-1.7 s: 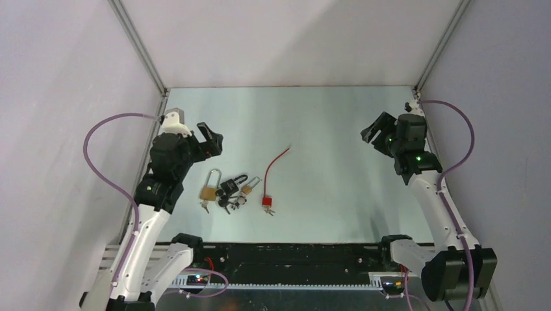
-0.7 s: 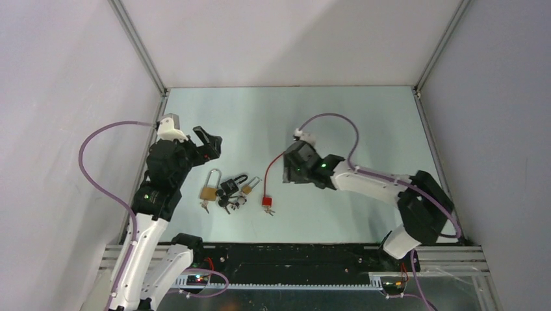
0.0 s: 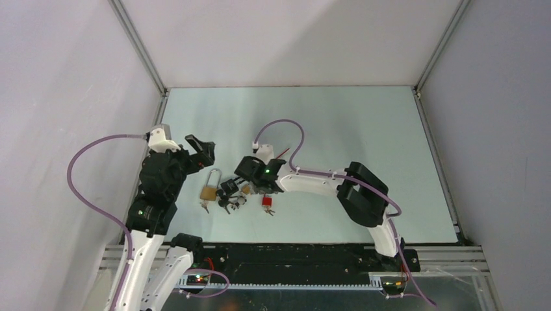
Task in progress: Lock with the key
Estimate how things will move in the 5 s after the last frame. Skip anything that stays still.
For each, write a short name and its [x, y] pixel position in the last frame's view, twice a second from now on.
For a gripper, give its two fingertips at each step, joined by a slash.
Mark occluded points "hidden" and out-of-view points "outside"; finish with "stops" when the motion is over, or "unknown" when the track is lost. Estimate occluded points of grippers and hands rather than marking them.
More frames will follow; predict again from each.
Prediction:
red cable padlock: [270, 180] [270, 180] [270, 180] [272, 168] [275, 136] [275, 125] [277, 125] [279, 125] [279, 126] [281, 139] [295, 162]
silver keys of red padlock: [269, 210] [269, 210] [270, 210] [270, 196] [265, 158] [263, 149] hidden hidden hidden hidden hidden
robot's left gripper: [189, 150]/[212, 142] [187, 155]/[210, 147] [191, 159]/[214, 150] [204, 162]/[226, 156] [235, 154]/[256, 155] [250, 137]/[269, 143] [253, 136]/[268, 140] [262, 140]/[269, 141] [261, 139]/[264, 140] [264, 146]/[267, 148] [272, 166]/[274, 169]
robot's right gripper: [259, 187]/[273, 185] [264, 195]/[276, 195] [264, 196]/[274, 197] [268, 189]/[276, 191] [265, 138]/[270, 143] [264, 130]/[267, 137] [266, 131]/[269, 137] [265, 132]/[270, 138] [264, 128]/[279, 144] [298, 140]/[314, 135] [297, 162]/[303, 147]

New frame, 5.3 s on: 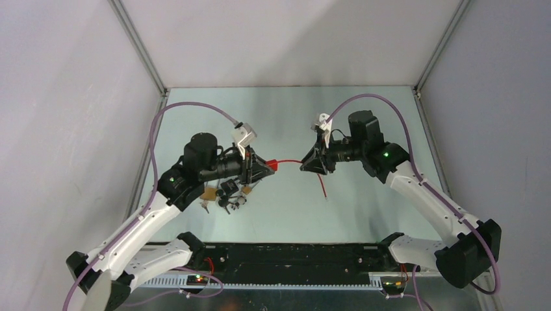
red cable padlock: [296, 169] [298, 169] [301, 168] [303, 168] [306, 173] [307, 174] [305, 171] [290, 151] [285, 149] [282, 149] [278, 143]
robot's left gripper: [272, 167]/[274, 170] [272, 169]/[274, 172] [270, 162]/[279, 180] [268, 150]/[280, 171] [272, 161]/[278, 182] [278, 173]/[280, 183] [277, 174]/[278, 178] [262, 155]/[264, 159] [254, 155]/[257, 159] [253, 157]/[255, 162] [266, 153]/[268, 157]
robot's right gripper: [300, 168]/[302, 162] [302, 171]/[304, 161] [305, 162]/[305, 162] [310, 164]/[310, 164] [308, 172]/[308, 172] [307, 172]/[307, 172] [307, 174]/[308, 169] [309, 171]/[317, 153] [314, 161]/[319, 151] [314, 155]/[316, 152] [295, 149]/[295, 149]

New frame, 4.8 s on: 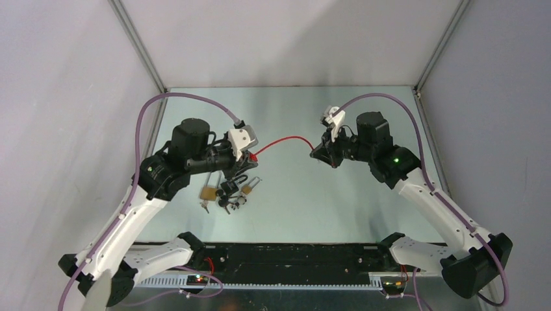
red cable padlock: [280, 147] [276, 138] [273, 133] [269, 140] [266, 139] [264, 138] [263, 137] [257, 129] [245, 111] [240, 99] [247, 99]
silver keys of red padlock: hidden hidden [271, 160] [271, 165] [269, 162] [268, 162] [266, 162] [264, 155] [263, 142] [263, 135] [266, 137]
robot's left gripper: [256, 159]/[258, 163] [276, 147]/[278, 151] [280, 149]/[282, 153] [279, 151]/[281, 156] [278, 148]/[280, 152] [273, 145]/[276, 149] [271, 146]/[273, 149] [268, 139]/[271, 142] [257, 124]/[261, 126] [261, 114]/[263, 115] [271, 121]/[272, 122]
robot's right gripper: [311, 153]/[311, 153] [283, 135]/[283, 135] [276, 131]/[276, 131] [271, 134]/[271, 134] [270, 135]/[270, 135] [267, 138]/[267, 138] [265, 139]/[265, 139] [262, 131]/[262, 131] [277, 145]/[285, 130] [273, 148]/[276, 139] [264, 140]/[263, 138]

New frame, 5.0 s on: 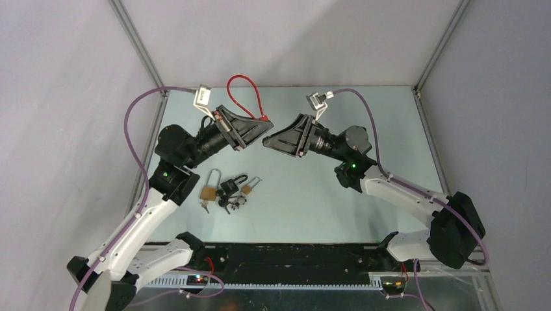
red cable padlock: [247, 99] [247, 100] [246, 99] [250, 97] [248, 98] [247, 99] [246, 98] [246, 97] [246, 97] [246, 101] [246, 113]
silver keys of red padlock: [266, 137] [268, 141] [268, 141] [267, 141] [265, 138] [263, 136] [262, 136] [262, 138] [263, 138] [263, 142] [265, 152]
robot's left gripper: [271, 121]/[272, 122] [271, 122]/[272, 123] [271, 121]/[272, 122] [272, 119]/[273, 120] [265, 112]/[267, 112] [265, 121]/[267, 120] [266, 120]/[268, 120] [267, 120]/[269, 121] [268, 120]/[269, 121] [267, 119]/[268, 119] [265, 132]/[267, 133]
robot's right gripper: [264, 140]/[263, 138] [267, 135]/[263, 134] [267, 131]/[265, 131] [266, 132]/[265, 132] [256, 125]/[257, 125] [263, 140]/[278, 132] [274, 138]/[276, 133] [266, 140]/[265, 137] [259, 133]/[259, 131] [256, 133]/[256, 133] [261, 147]/[261, 147]

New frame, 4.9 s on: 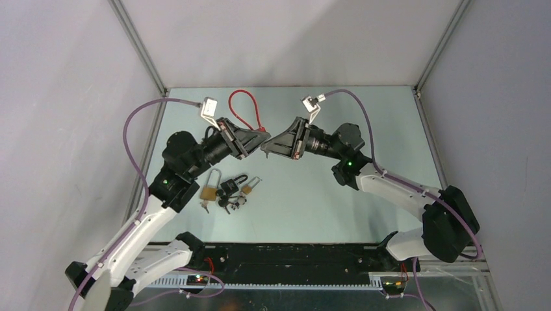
red cable padlock: [247, 112] [238, 120] [241, 125] [244, 129] [240, 134] [238, 126] [238, 126] [218, 113] [202, 99] [253, 116] [296, 131]
silver keys of red padlock: [265, 151] [259, 155] [263, 157] [267, 158] [264, 161] [260, 158] [259, 157] [269, 169] [280, 167] [314, 154] [329, 149]
robot's left gripper: [265, 131]/[267, 132] [257, 135]/[259, 135] [263, 141]/[265, 142] [262, 143]/[264, 144] [258, 144]/[260, 145] [253, 139]/[255, 140] [256, 134]/[258, 136] [252, 141]/[254, 141] [219, 98]/[221, 100] [262, 118]/[264, 118] [312, 144]/[315, 144]
robot's right gripper: [261, 146]/[261, 146] [255, 150]/[255, 150] [261, 155]/[261, 155] [261, 157]/[261, 157] [260, 157]/[260, 157] [253, 155]/[253, 154] [256, 151]/[256, 151] [259, 153]/[260, 153] [273, 170]/[273, 170] [308, 151]/[308, 151] [332, 142]/[332, 142]

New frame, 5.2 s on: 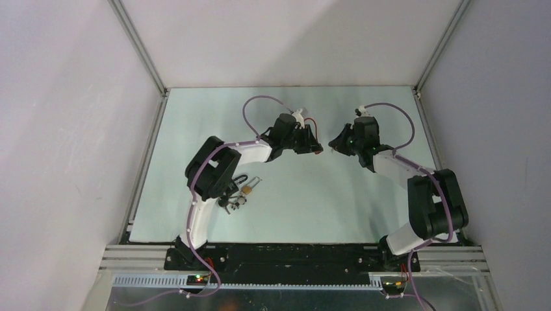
black padlock: [232, 185] [232, 185] [232, 185] [232, 185] [232, 185] [232, 185] [232, 184] [232, 184] [232, 181] [238, 165] [260, 125]
black-headed keys: [224, 202] [224, 202] [224, 202] [224, 202] [224, 202] [224, 202] [224, 202] [224, 202] [224, 202] [230, 190] [255, 154]
robot's left gripper: [319, 149]/[322, 148] [311, 151]/[323, 149] [287, 144]/[306, 142] [249, 151]/[272, 150] [223, 157]/[245, 155] [205, 157]/[228, 155] [203, 158]/[227, 157] [204, 158]/[227, 157] [204, 158]/[227, 157] [205, 155]/[229, 153] [227, 141]/[250, 144]
robot's right gripper: [332, 144]/[333, 144] [332, 151]/[332, 151] [330, 145]/[343, 151] [309, 155]/[321, 158] [255, 174]/[266, 178] [234, 170]/[240, 176] [239, 175]/[245, 182] [240, 174]/[247, 181] [239, 177]/[239, 178] [244, 157]/[244, 157] [269, 118]/[269, 118]

